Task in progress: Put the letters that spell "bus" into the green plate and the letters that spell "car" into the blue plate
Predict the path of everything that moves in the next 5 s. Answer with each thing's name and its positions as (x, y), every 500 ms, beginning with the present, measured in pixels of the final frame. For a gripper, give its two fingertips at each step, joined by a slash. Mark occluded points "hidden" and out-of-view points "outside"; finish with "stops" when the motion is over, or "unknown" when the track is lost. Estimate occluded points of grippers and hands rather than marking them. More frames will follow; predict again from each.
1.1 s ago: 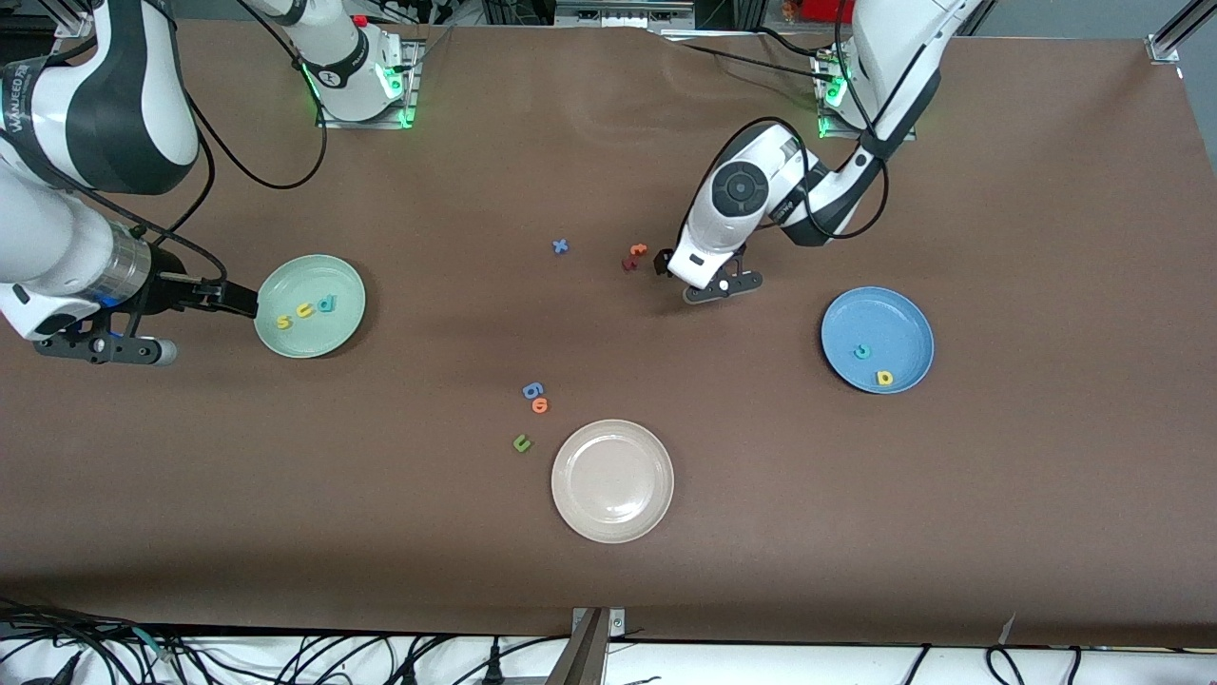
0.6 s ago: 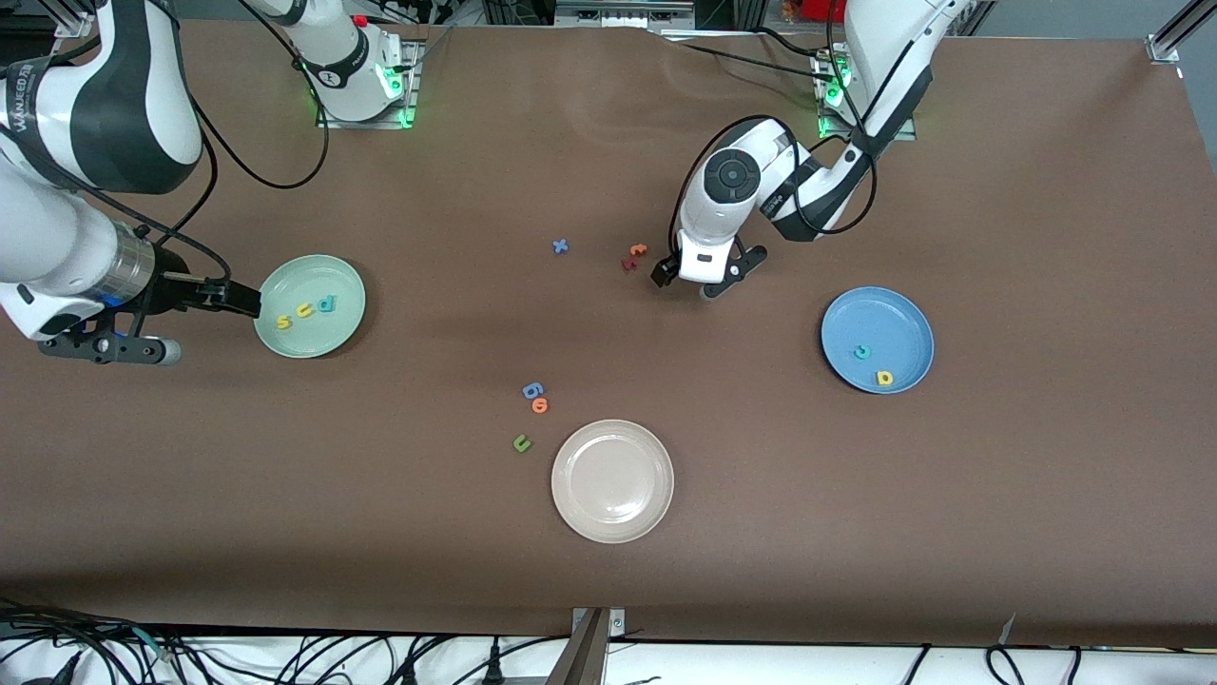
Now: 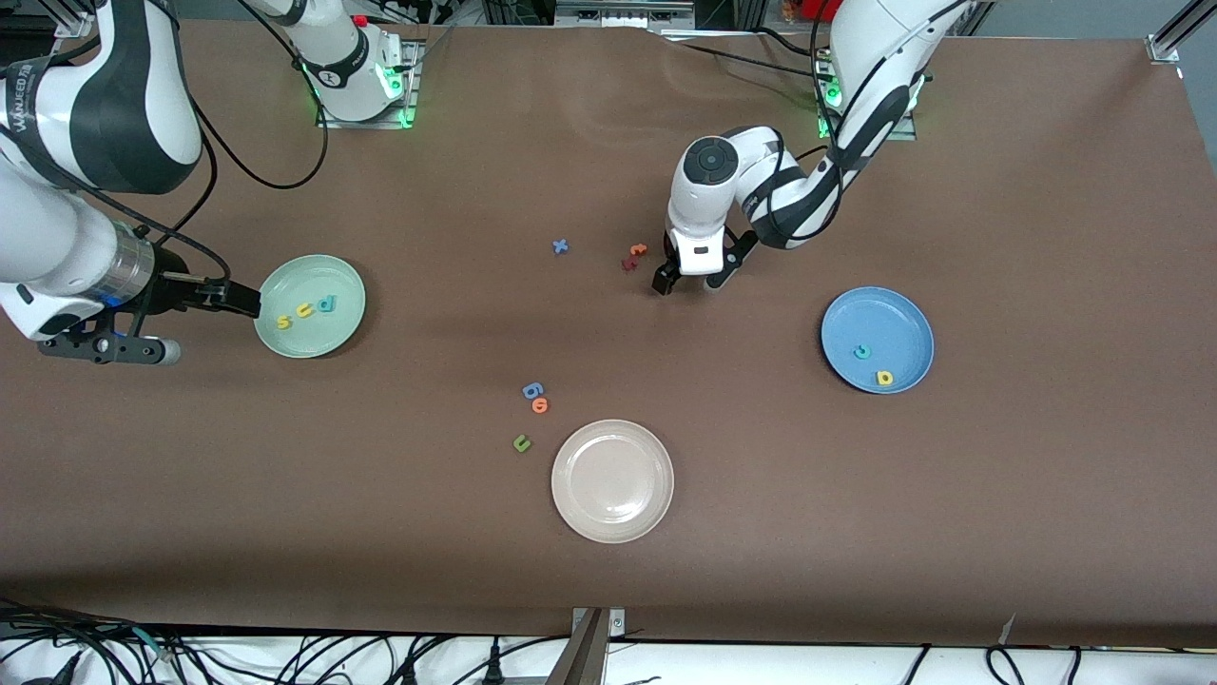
robot's left gripper: (661, 287)/(688, 254) (662, 286)/(685, 257) (663, 286)/(683, 259) (663, 285)/(680, 262) (664, 284)/(677, 267) (666, 282)/(676, 269) (668, 279)/(675, 269) (669, 277)/(675, 270) (669, 277)/(675, 270) (670, 277)/(675, 270) (686, 300)/(692, 294)

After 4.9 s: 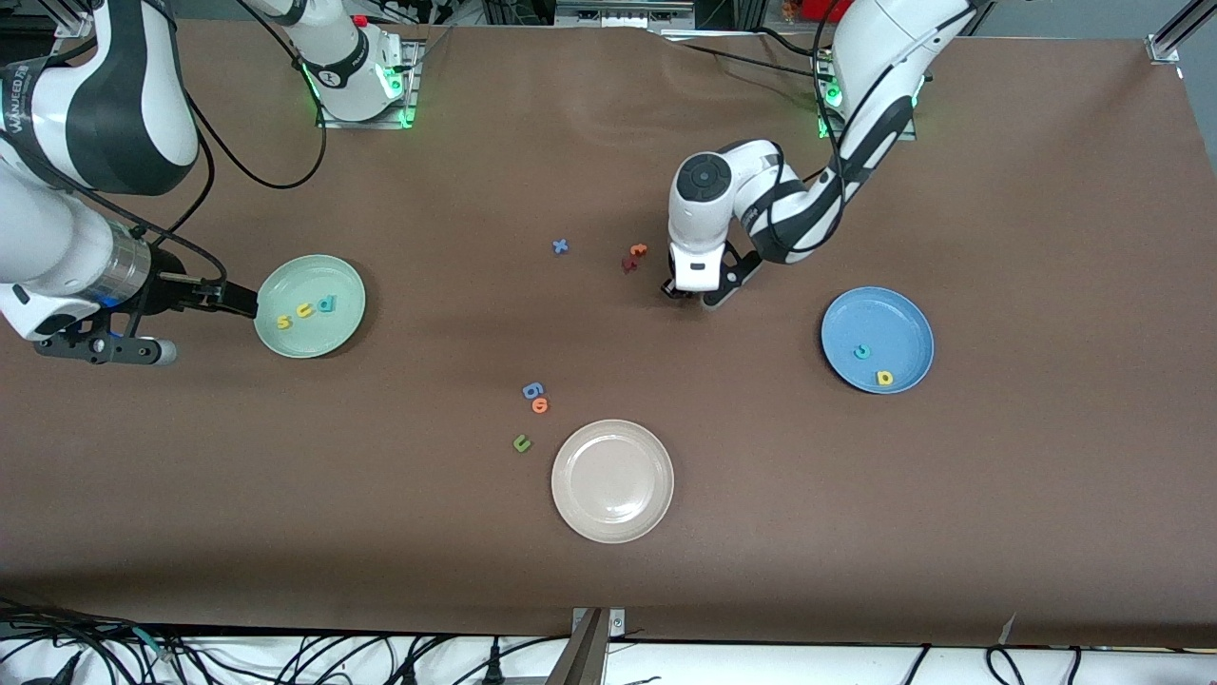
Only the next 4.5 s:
robot's left gripper: (682, 291)/(688, 285) (705, 313)/(712, 307) (779, 320)/(788, 316) (840, 324)/(850, 325) (863, 338)/(873, 338) (861, 349)/(901, 351) (901, 336)/(962, 332) (992, 296)/(1057, 290) (1053, 244)/(1127, 233) (1032, 252)/(1106, 244)

